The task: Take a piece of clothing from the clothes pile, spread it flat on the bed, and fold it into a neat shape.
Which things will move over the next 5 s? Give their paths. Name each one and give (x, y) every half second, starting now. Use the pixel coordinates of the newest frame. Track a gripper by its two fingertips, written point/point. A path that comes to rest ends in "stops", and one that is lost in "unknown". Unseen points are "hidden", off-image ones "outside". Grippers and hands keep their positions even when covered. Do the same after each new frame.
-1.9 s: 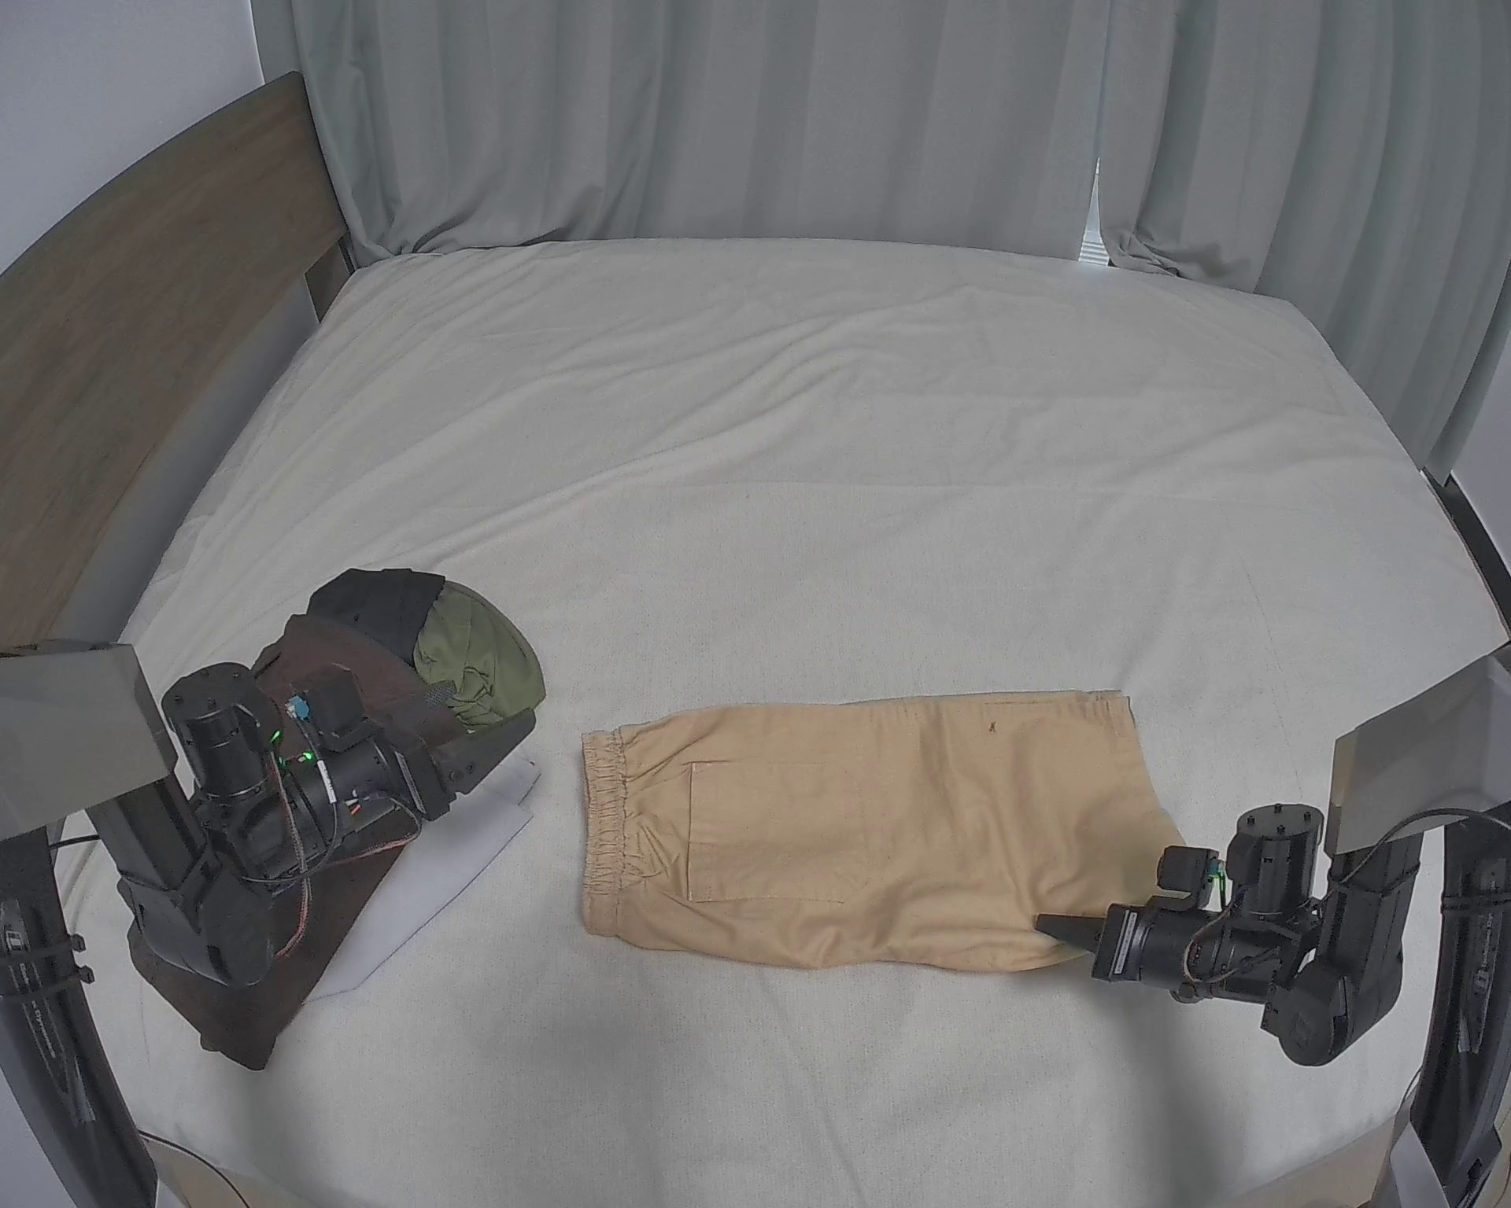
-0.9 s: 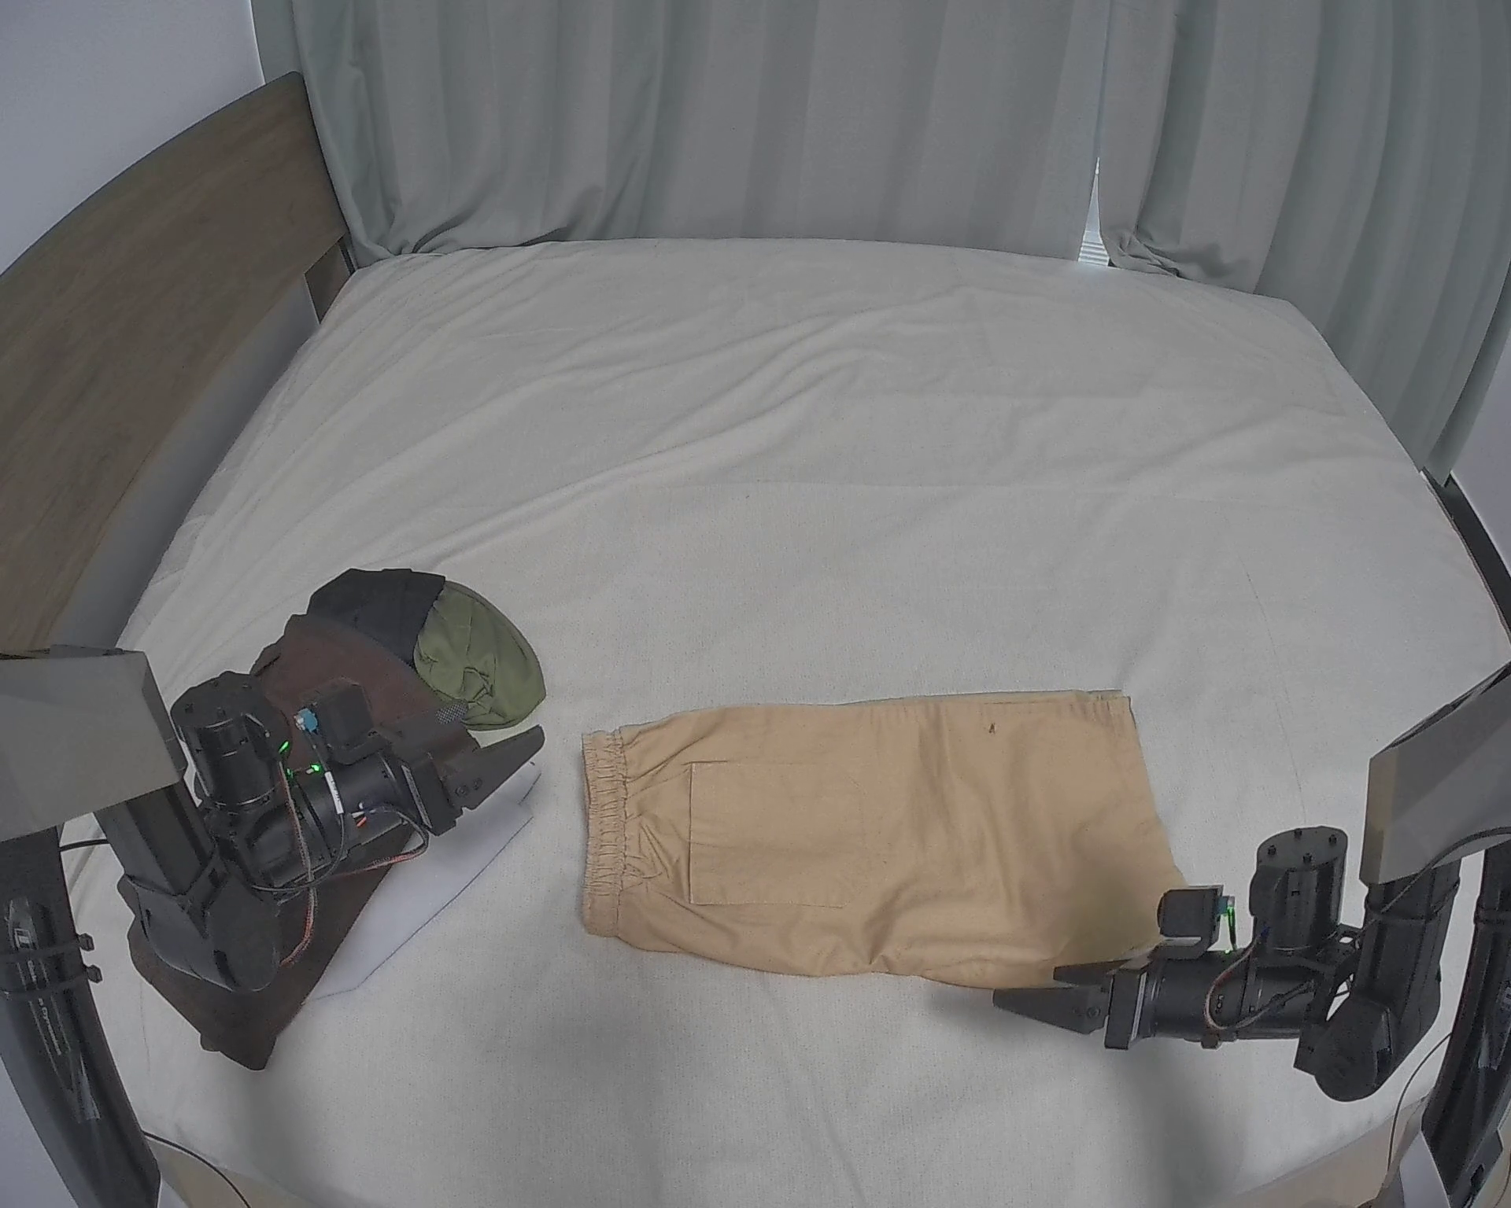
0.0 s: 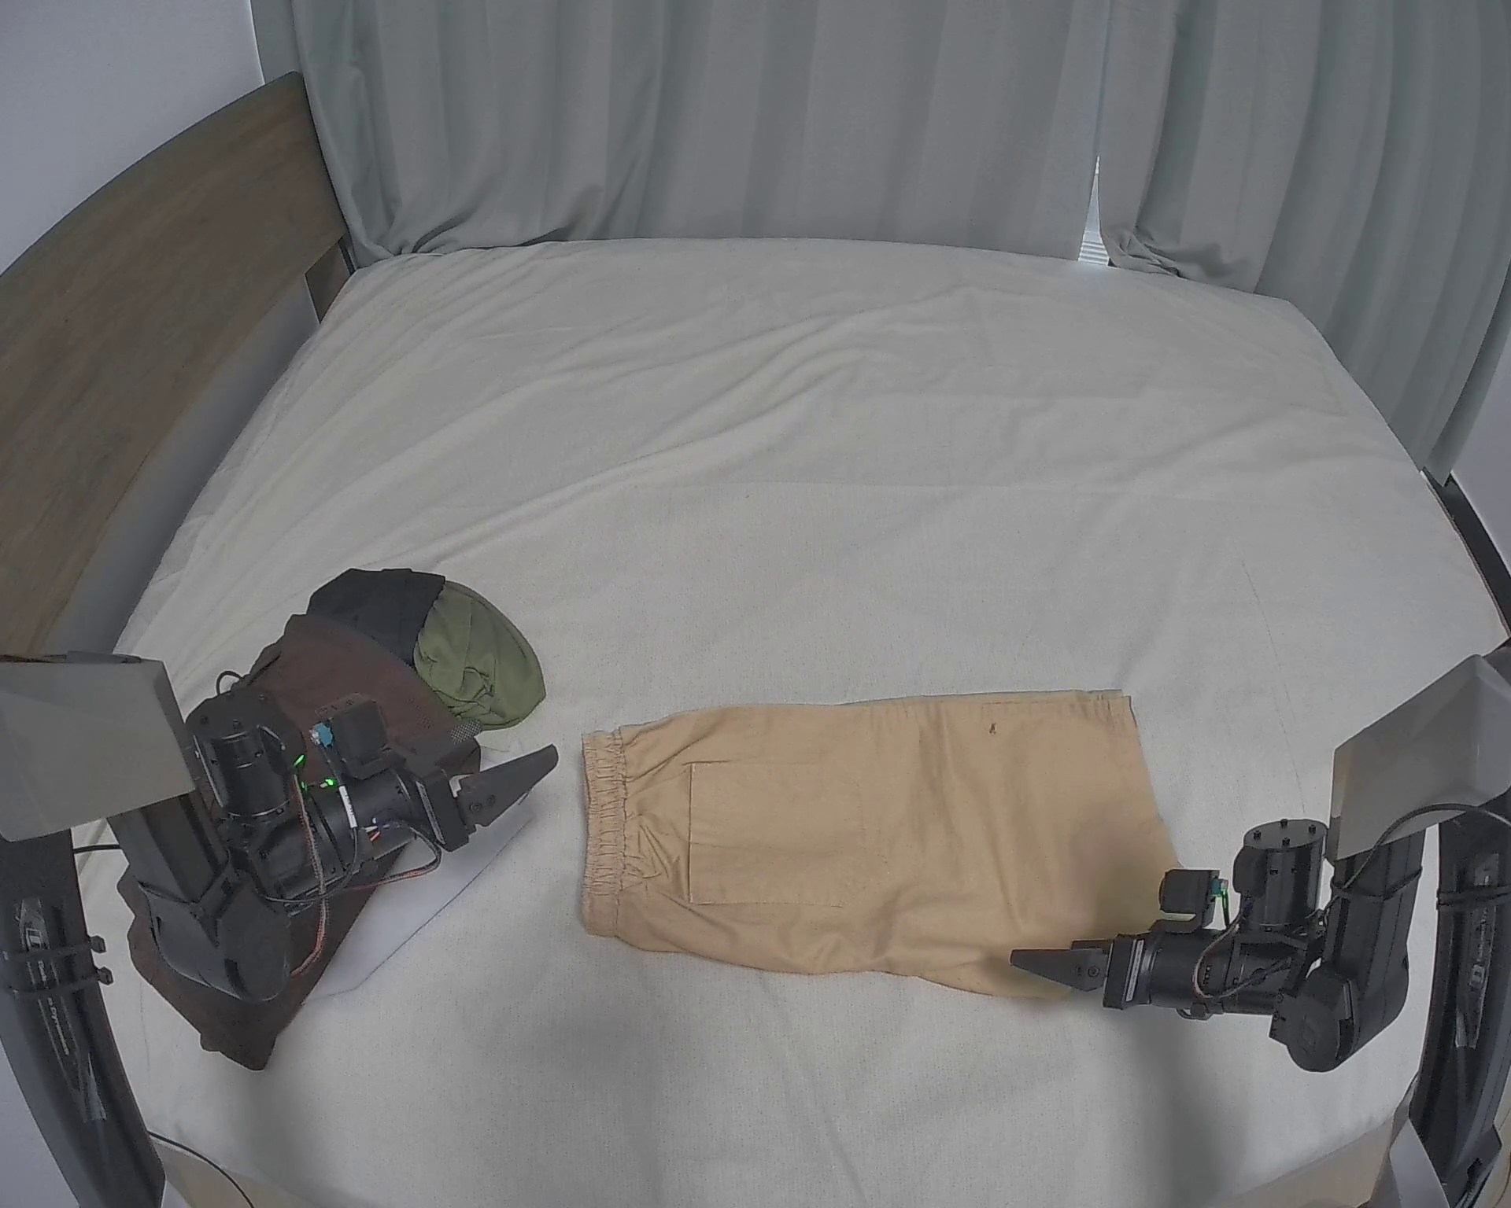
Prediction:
tan shorts: (888, 840) (888, 840) (888, 840) (888, 840) (888, 840) (888, 840) (888, 840) (884, 842) (860, 846) (815, 849) (770, 852)
robot's left gripper: (478, 722)/(550, 752) (491, 746)/(561, 771) (520, 818)/(587, 828) (541, 871)/(607, 878) (581, 915)/(645, 910) (626, 896)/(684, 873) (638, 868)/(693, 839) (657, 854)/(665, 849) (629, 866)/(639, 864) (591, 838)/(601, 836) (534, 823)/(543, 820)
robot's right gripper: (1017, 951)/(1076, 943) (1008, 873)/(1063, 850) (1008, 810)/(1058, 794) (1009, 811)/(1059, 793) (1011, 805)/(1061, 787) (1010, 804)/(1060, 786) (1007, 809)/(1058, 791) (1006, 812)/(1056, 794) (998, 828)/(1051, 806) (967, 872)/(1023, 845) (945, 902)/(1005, 869)

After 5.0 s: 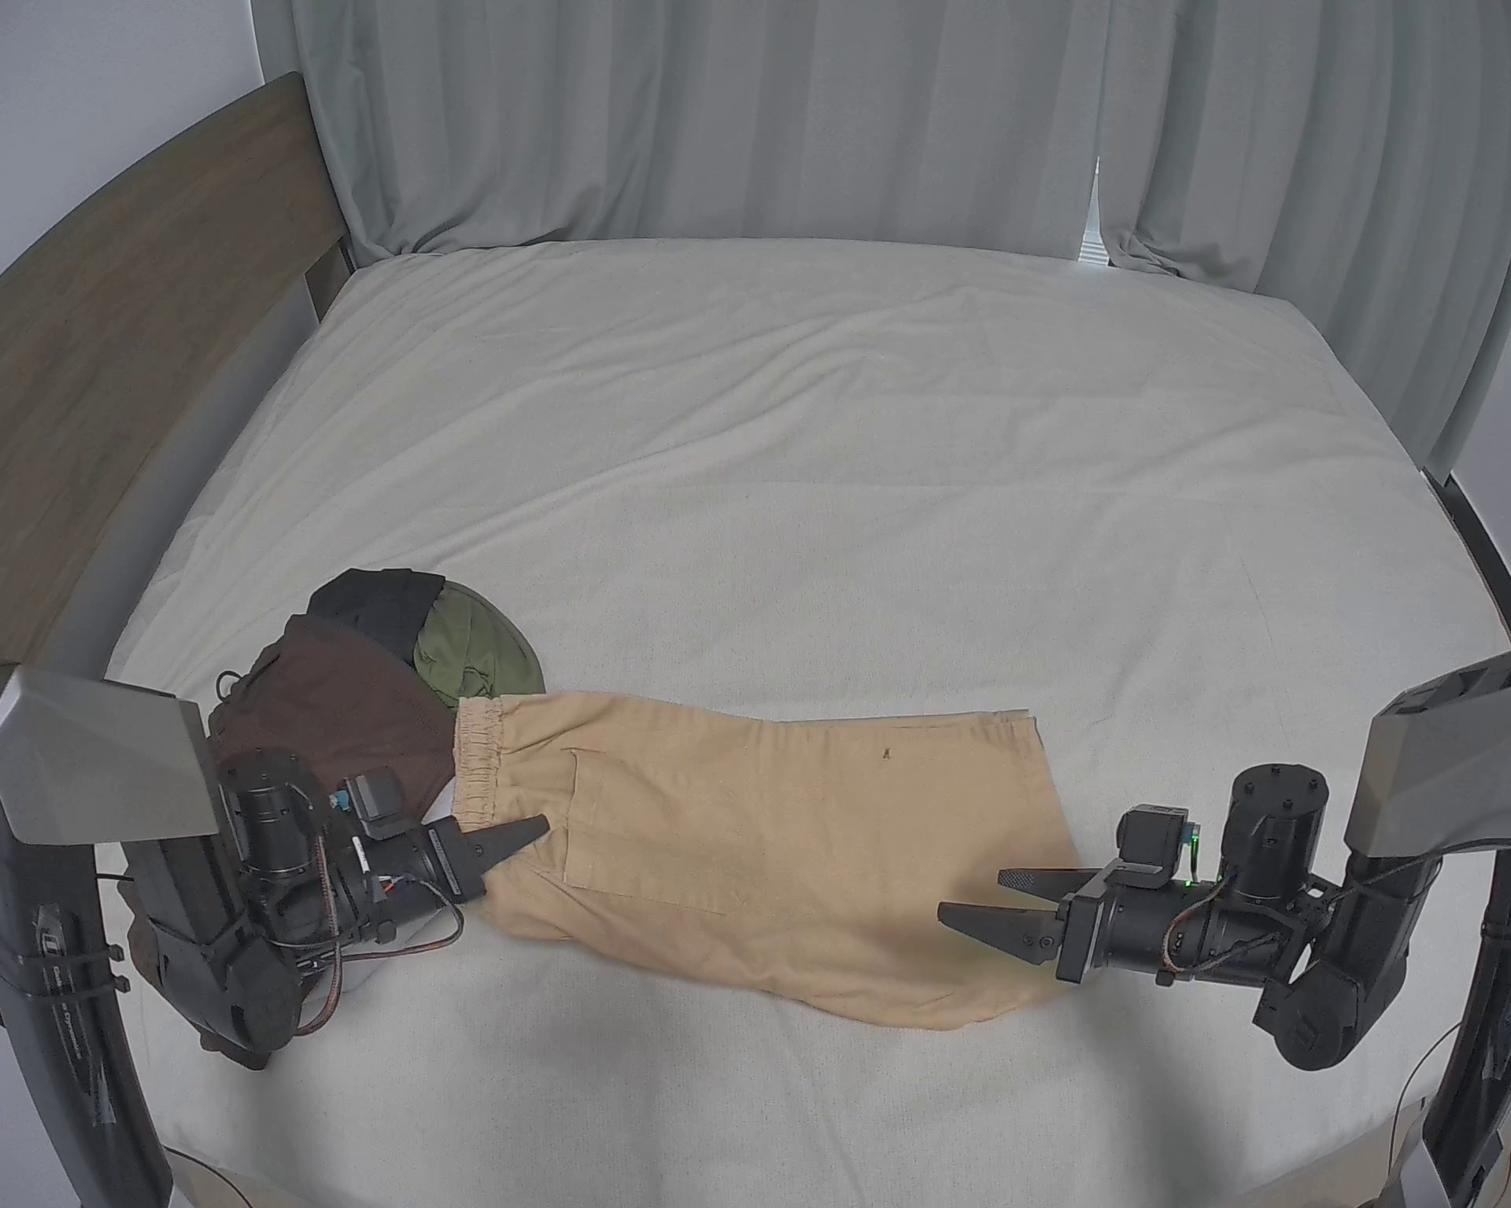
tan shorts: (770, 852) (746, 855) (752, 855) (778, 853) (812, 850) (845, 852) (867, 856) (881, 862) (889, 869) stops
robot's left gripper: (534, 823)/(543, 820) (489, 824)/(498, 823) (527, 810)/(537, 810) (582, 797)/(593, 798) (670, 782)/(682, 784) (738, 772)/(749, 773) (795, 780)/(807, 781) (831, 789)/(843, 790) (895, 814)/(908, 814) (901, 825)/(941, 827) (880, 812)/(967, 816)
robot's right gripper: (945, 902)/(1005, 869) (940, 909)/(1000, 875) (941, 907)/(1001, 873) (957, 885)/(1016, 853) (985, 850)/(1042, 821) (1008, 826)/(1062, 799) (1029, 803)/(1082, 781) (1039, 788)/(1090, 768) (1050, 770)/(1101, 753) stops

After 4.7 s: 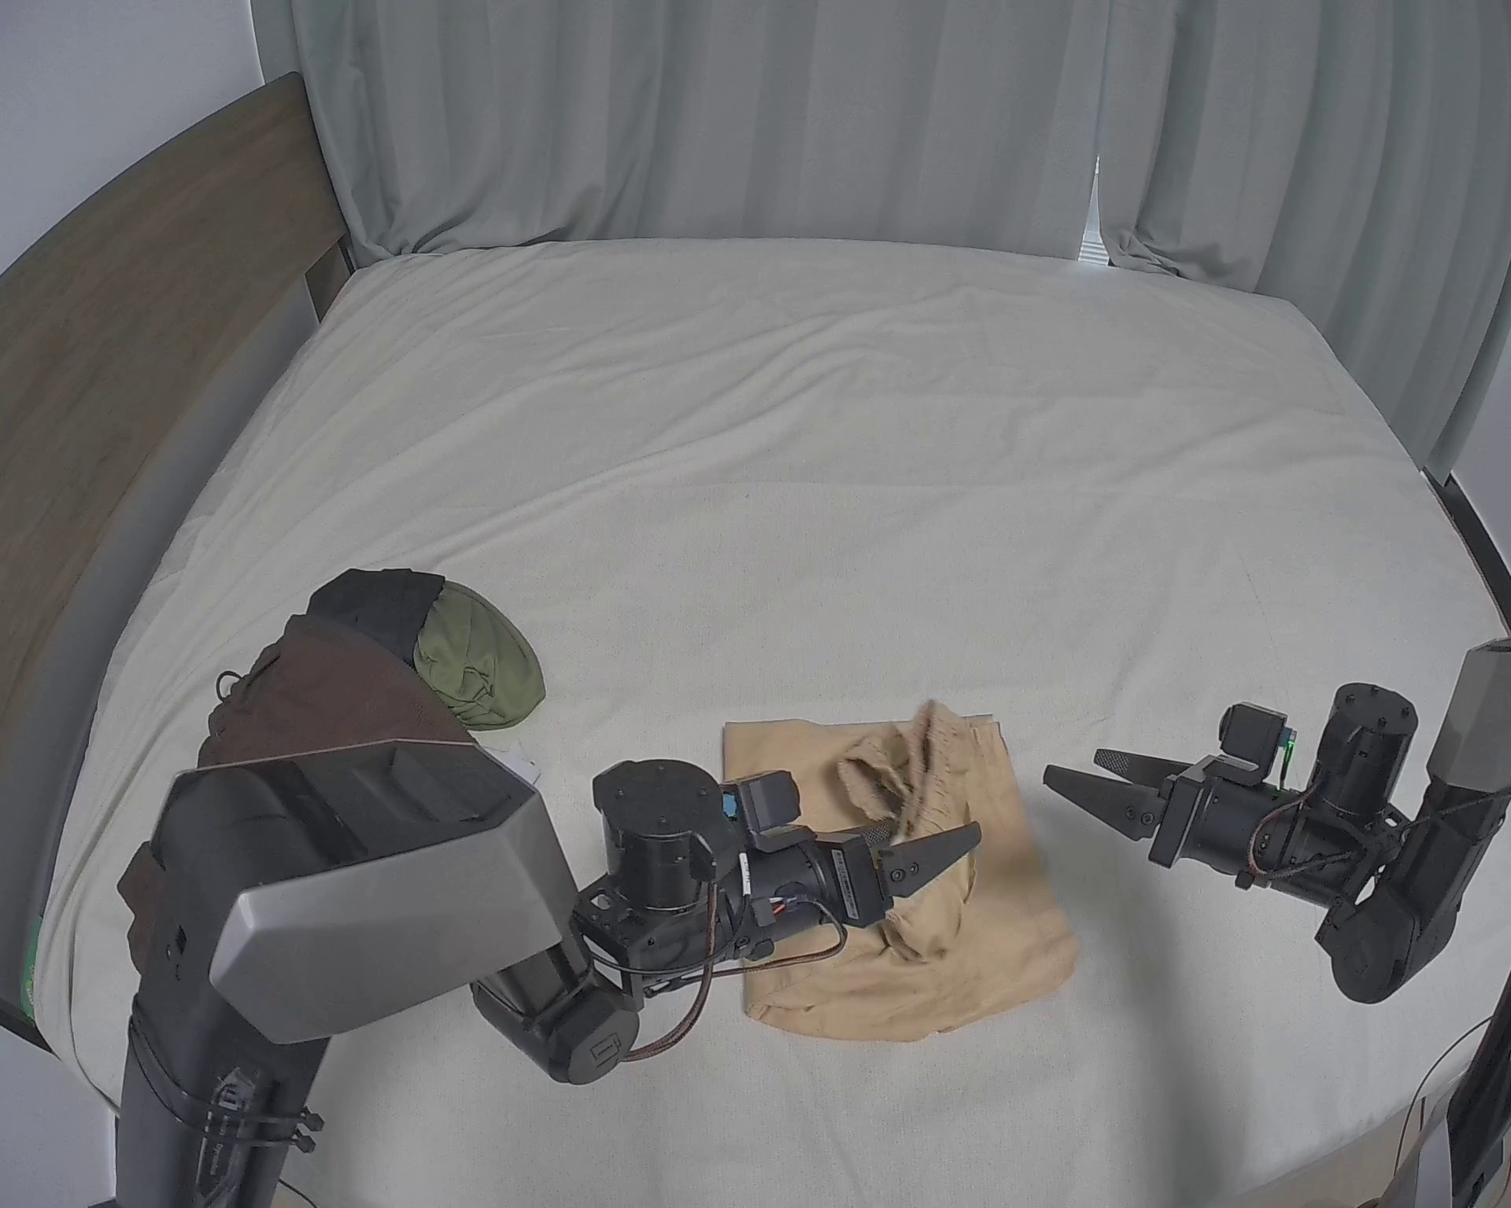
robot's left gripper: (886, 824)/(972, 829) (876, 803)/(963, 807) (735, 736)/(827, 740) (530, 627)/(606, 633) (336, 610)/(418, 660) (325, 664)/(403, 762) (352, 699)/(430, 805) (361, 710)/(440, 819) (361, 709)/(440, 823) (366, 715)/(446, 831) (367, 726)/(446, 842)
robot's right gripper: (1052, 767)/(1102, 750) (1050, 772)/(1100, 755) (1037, 791)/(1088, 770) (1028, 804)/(1080, 782) (1017, 824)/(1071, 800) (1023, 866)/(1082, 840) (1024, 919)/(1086, 900) (1009, 943)/(1071, 931) (963, 953)/(1023, 948) (989, 953)/(997, 952) (977, 948)/(986, 947)

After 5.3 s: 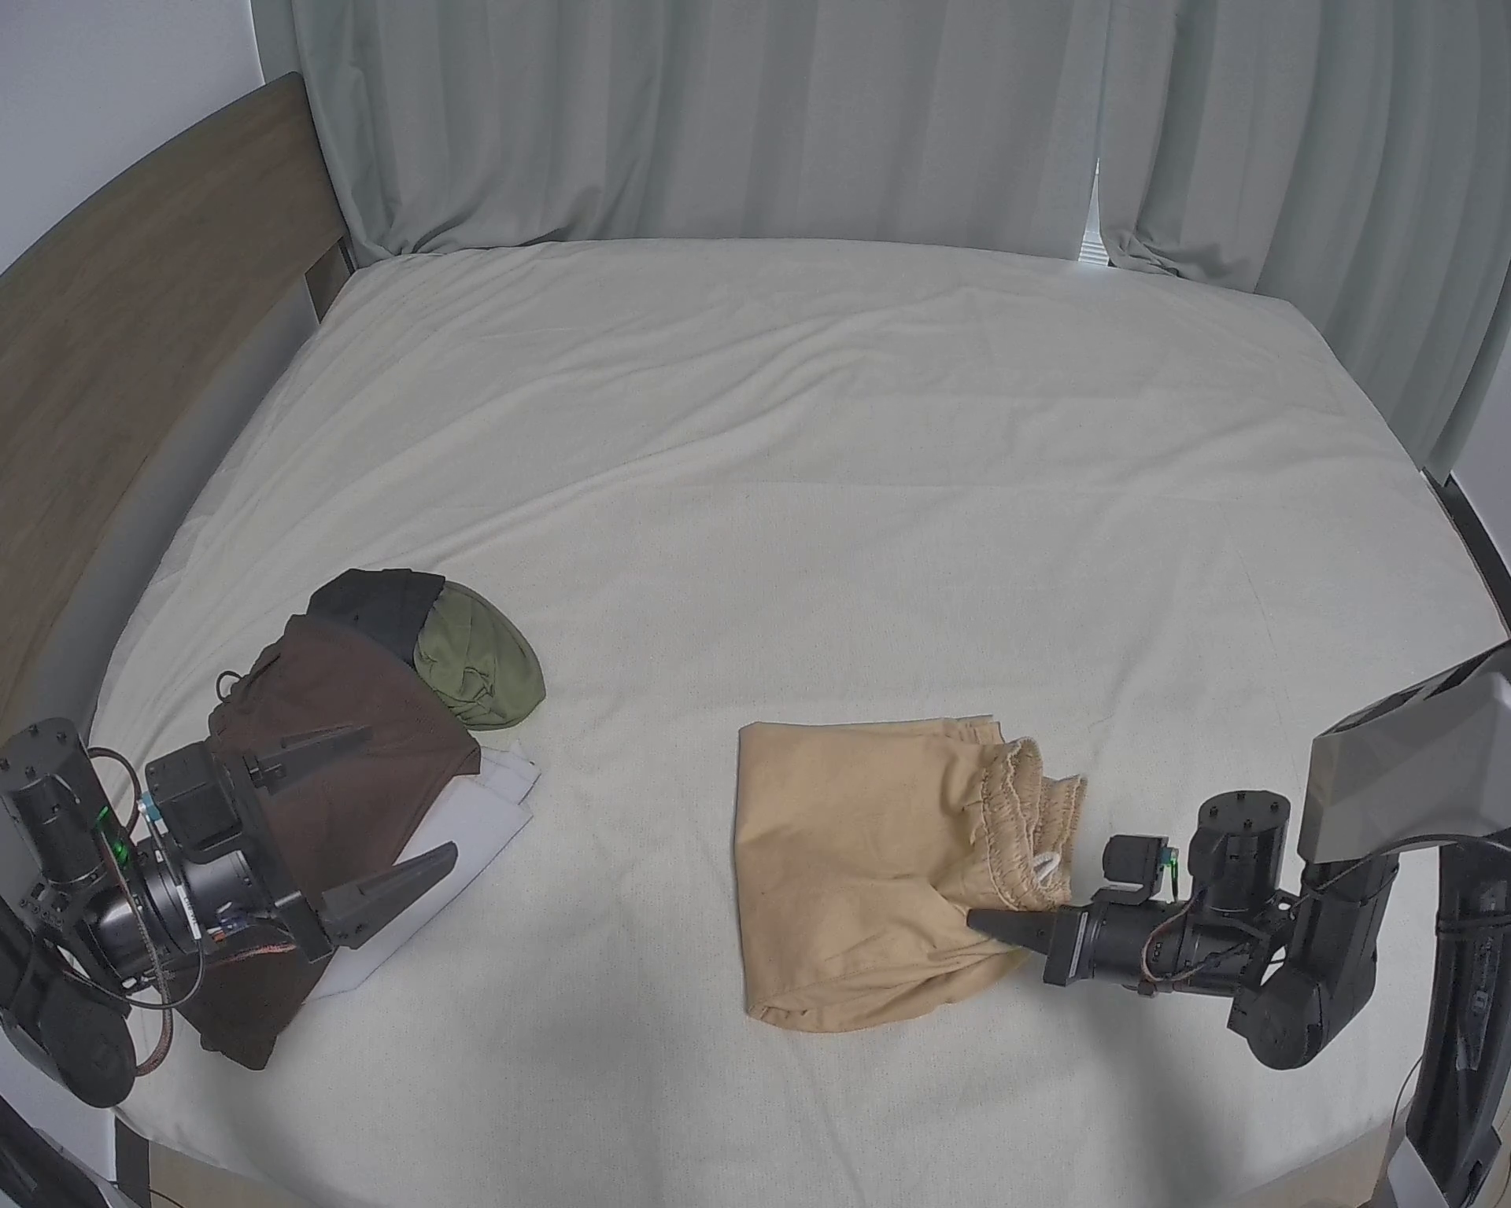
tan shorts: (892, 868) (872, 811) (849, 732) (827, 638) (818, 605) (810, 571) (812, 526) (807, 654) (813, 682) (816, 696) (818, 701)
robot's left gripper: (368, 730)/(447, 847) (378, 745)/(457, 864) (382, 753)/(460, 874) (387, 762)/(465, 884) (392, 773)/(469, 896) (394, 777)/(471, 898) stops
robot's right gripper: (974, 912)/(983, 910) (945, 824)/(953, 820) (923, 687)/(928, 686) (904, 539)/(907, 541) (868, 514)/(871, 517) (868, 505)/(872, 508) (866, 463)/(870, 467) (866, 617)/(871, 618) (876, 730)/(881, 730) (863, 762)/(902, 761) (841, 861)/(887, 845)

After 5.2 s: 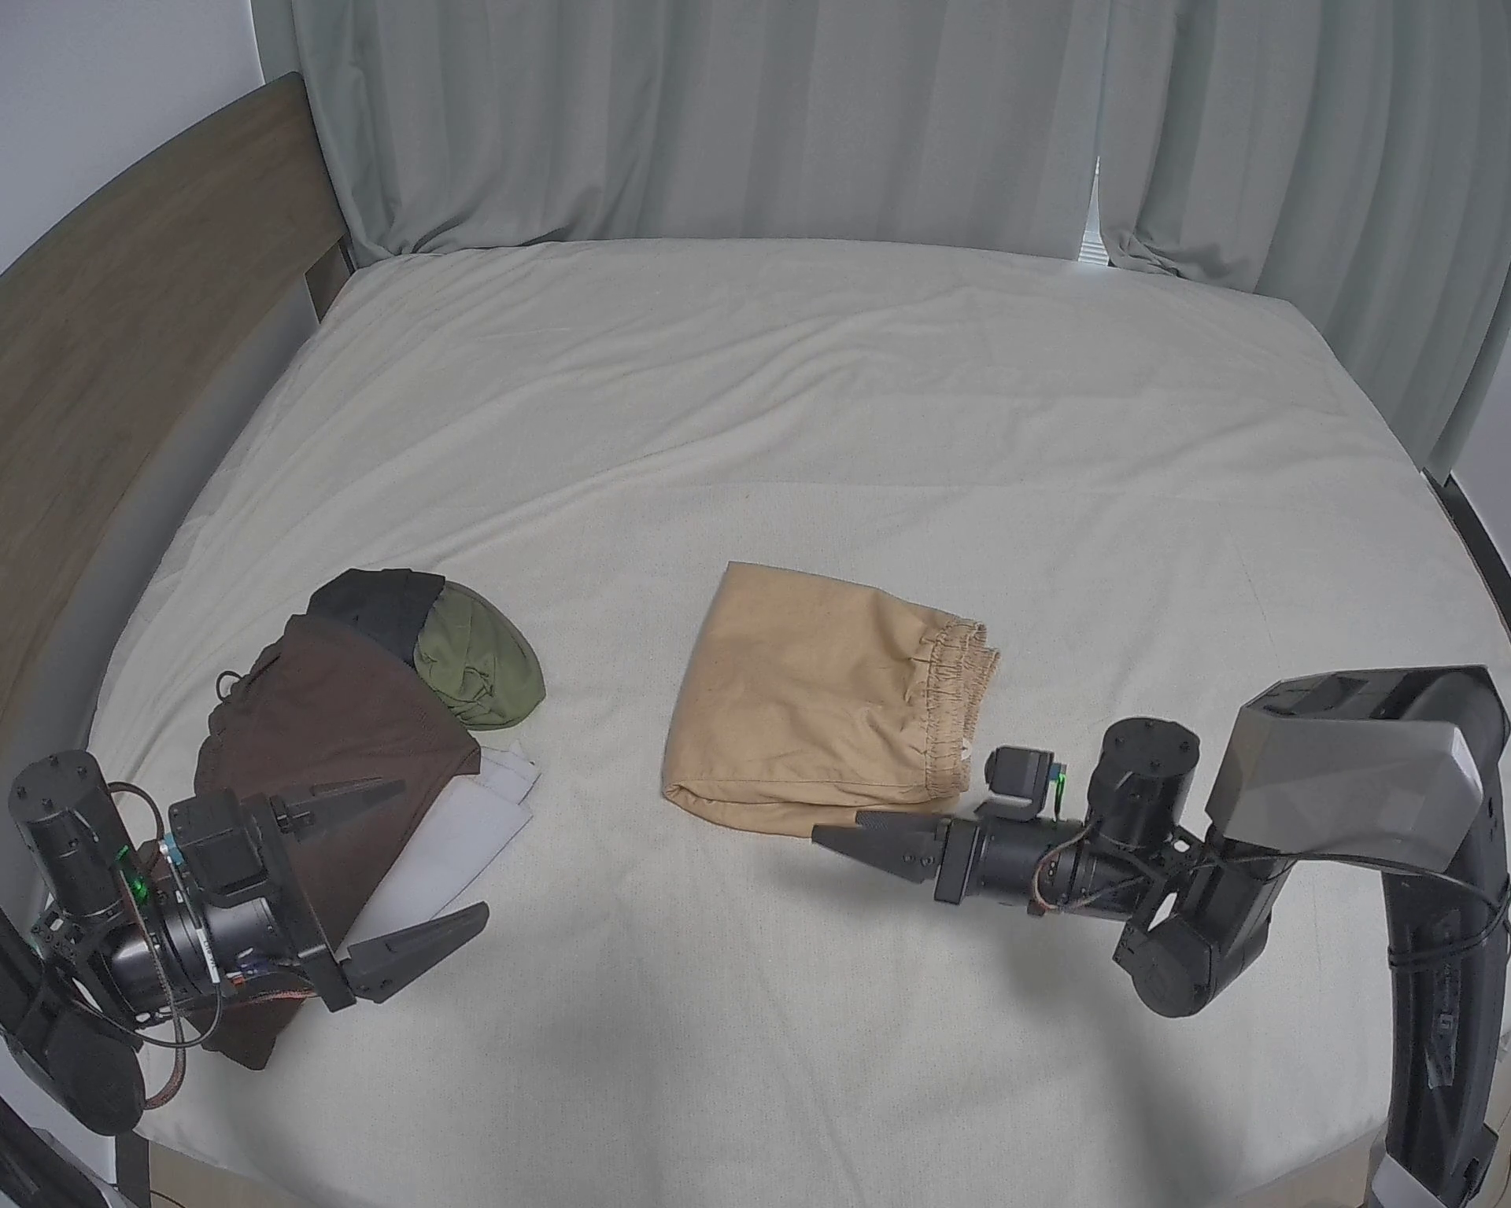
robot's left gripper: (402, 782)/(479, 907) (407, 786)/(483, 911) (422, 798)/(497, 924) (487, 795)/(557, 936) (555, 894)/(601, 1089) (361, 901)/(414, 1104) (247, 974)/outside (179, 1068)/outside (84, 1000)/(200, 1094) (64, 1008)/(171, 1069) unknown
robot's right gripper: (819, 831)/(863, 815) (828, 666)/(868, 666) (873, 694)/(914, 695) (924, 604)/(971, 604) (1165, 632)/(1227, 584) (1377, 756)/(1438, 665) (1412, 1008)/(1487, 886) (1428, 993)/(1509, 927) (1431, 1001)/outside (1422, 1011)/(1501, 953) unknown

